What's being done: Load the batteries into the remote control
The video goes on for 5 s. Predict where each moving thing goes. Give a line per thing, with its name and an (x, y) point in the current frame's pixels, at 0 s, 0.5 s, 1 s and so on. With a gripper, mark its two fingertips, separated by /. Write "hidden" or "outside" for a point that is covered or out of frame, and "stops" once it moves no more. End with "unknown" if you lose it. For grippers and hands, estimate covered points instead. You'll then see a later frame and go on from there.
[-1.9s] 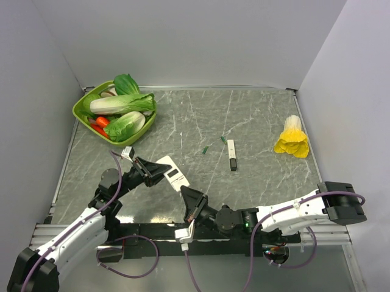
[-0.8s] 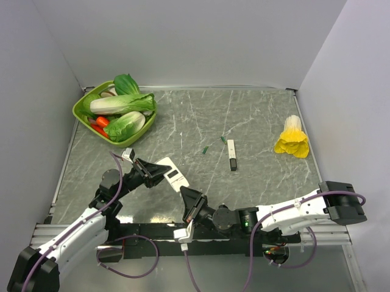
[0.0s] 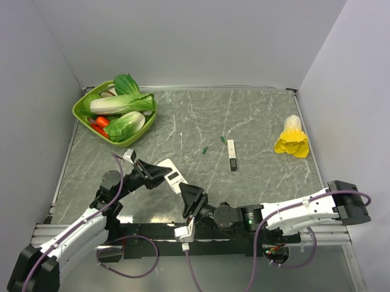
white remote control: (172, 176) (173, 176) (174, 176) (172, 173) (167, 174) (166, 177) (166, 181) stops
white battery cover: (180, 186) (187, 186) (190, 184) hidden (208, 207) (208, 207) (208, 207) (208, 207) hidden (210, 210) (211, 209)
robot's left gripper: (172, 171)/(171, 169) (172, 171)/(171, 169) (172, 172)/(172, 170) (172, 171)/(172, 169) (163, 170)/(164, 168) (161, 175)/(163, 173) (160, 181)/(167, 170) (154, 189)/(165, 176) (153, 184)/(166, 173) (148, 184)/(162, 174) (147, 183)/(162, 174)
robot's right gripper: (181, 191)/(179, 184) (183, 198)/(179, 187) (183, 192)/(181, 186) (188, 189)/(187, 184) (193, 187)/(194, 184) (187, 192)/(196, 177) (181, 194)/(193, 181) (197, 200)/(212, 192) (200, 213)/(208, 206) (202, 214)/(205, 210) (205, 210)/(205, 210)

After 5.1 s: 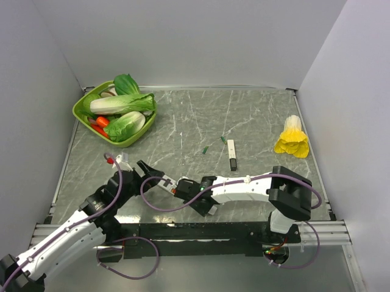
white battery cover: (211, 209) hidden (192, 184) (195, 181) (198, 178) (198, 176) (198, 176) (199, 174) (198, 176) (198, 179) (198, 180)
robot's left gripper: (148, 181)/(162, 173) (160, 175)/(171, 174) (182, 174)/(186, 190) (188, 168)/(192, 192) (197, 163)/(202, 189) (198, 162)/(203, 185) (199, 163)/(204, 183) (199, 172)/(201, 179) (195, 161)/(202, 185) (199, 163)/(204, 188) (200, 167)/(203, 189)
robot's right gripper: (205, 209)/(205, 209) (196, 190)/(196, 190) (193, 183)/(193, 183) (196, 178)/(196, 178) (198, 174)/(198, 174) (199, 172)/(199, 172) (198, 172)/(198, 172) (199, 170)/(199, 170) (200, 172)/(200, 172) stops

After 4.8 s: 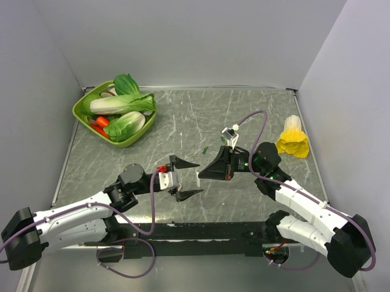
white battery cover: (198, 179) (197, 181) (197, 182) (197, 181) (197, 179) hidden hidden hidden (201, 191) stops
robot's left gripper: (199, 166)/(203, 189) (200, 167)/(203, 189) (199, 169)/(201, 191) (201, 173)/(202, 189) (200, 173)/(202, 187) (203, 170)/(206, 183) (201, 186)/(203, 197) (204, 183)/(206, 203) (181, 171)/(195, 186) (142, 158)/(162, 154) (145, 167)/(163, 162)
robot's right gripper: (199, 174)/(199, 174) (198, 176)/(198, 176) (198, 177)/(198, 177) (197, 177)/(197, 177) (199, 176)/(199, 175) (216, 163)/(227, 161) (238, 162)/(254, 163) (236, 168)/(254, 167) (226, 165)/(242, 157) (207, 181)/(221, 169) (188, 184)/(200, 168)

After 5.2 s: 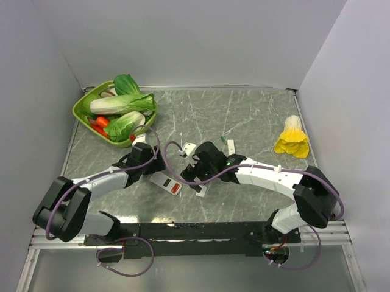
robot's left gripper: (147, 168)/(164, 164) (144, 168)/(162, 162) (140, 170)/(158, 164) (140, 171)/(157, 164) (140, 171)/(158, 165) (144, 173)/(161, 167) (152, 176)/(166, 170) (152, 182)/(165, 174) (146, 183)/(156, 175) stops
robot's right gripper: (191, 185)/(201, 170) (203, 197)/(211, 181) (203, 197)/(208, 184) (203, 198)/(206, 187) (202, 197)/(205, 187) (203, 197)/(206, 187) (202, 193)/(206, 183) (198, 194)/(202, 184) (186, 192)/(190, 182) stops

